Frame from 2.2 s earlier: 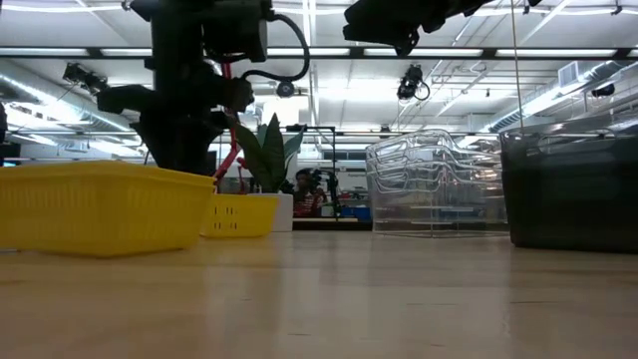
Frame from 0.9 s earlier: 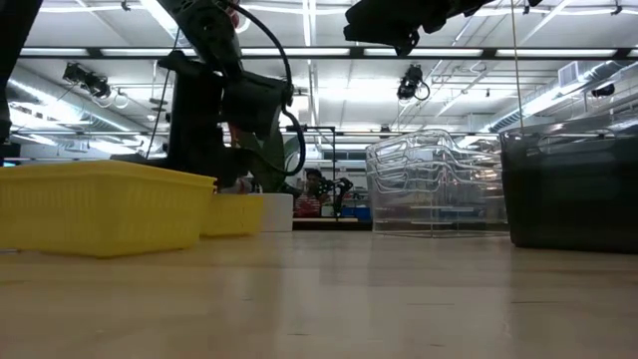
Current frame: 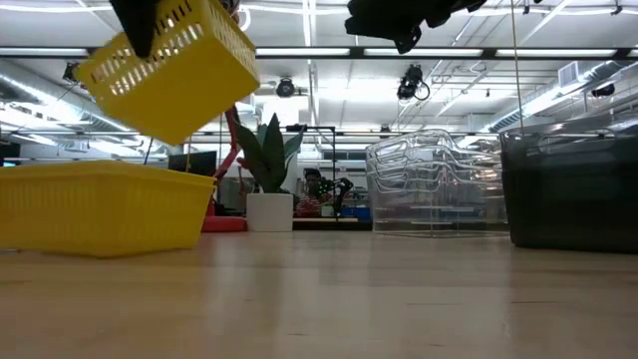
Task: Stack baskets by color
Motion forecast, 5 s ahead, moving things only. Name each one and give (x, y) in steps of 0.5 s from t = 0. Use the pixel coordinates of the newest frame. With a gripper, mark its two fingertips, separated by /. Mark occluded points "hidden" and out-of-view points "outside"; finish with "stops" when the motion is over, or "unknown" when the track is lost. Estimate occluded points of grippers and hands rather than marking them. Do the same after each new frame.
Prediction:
yellow perforated plastic basket: (167, 65) (112, 76) (84, 124) (84, 162) (85, 193) stops
robot's left gripper: (148, 61)/(147, 61) (83, 75)/(82, 75) (56, 132)/(51, 132) (127, 92)/(94, 86) (163, 91)/(144, 88) (167, 42)/(163, 38) outside (160, 26)/(159, 25) (151, 21)/(150, 20) (141, 20)/(140, 20) (143, 43)/(143, 42)
robot's right gripper: (348, 12)/(344, 29) (349, 6)/(344, 24) (348, 4)/(343, 22) (348, 2)/(343, 21) outside/(347, 18) (359, 10)/(355, 24) outside (472, 2)/(460, 19) (489, 25)/(480, 39) (512, 16)/(502, 29) (510, 37)/(499, 49)

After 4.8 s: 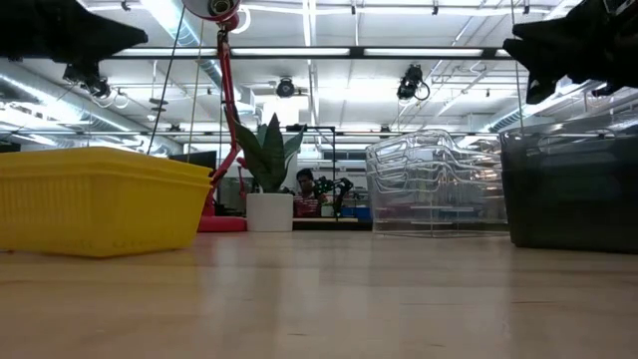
robot's left gripper: (143, 34)/(143, 33) (145, 45)/(144, 44) (159, 57)/(159, 56) (165, 70)/(165, 70) (174, 79)/(174, 79) (166, 78)/(166, 78) (166, 92)/(166, 92) (166, 85)/(166, 84) stops
robot's right gripper: (510, 31)/(500, 44) (510, 35)/(500, 47) (492, 58)/(489, 63) (486, 73)/(486, 73) (484, 73)/(484, 73) (486, 69)/(486, 69) (487, 87)/(487, 88) stops

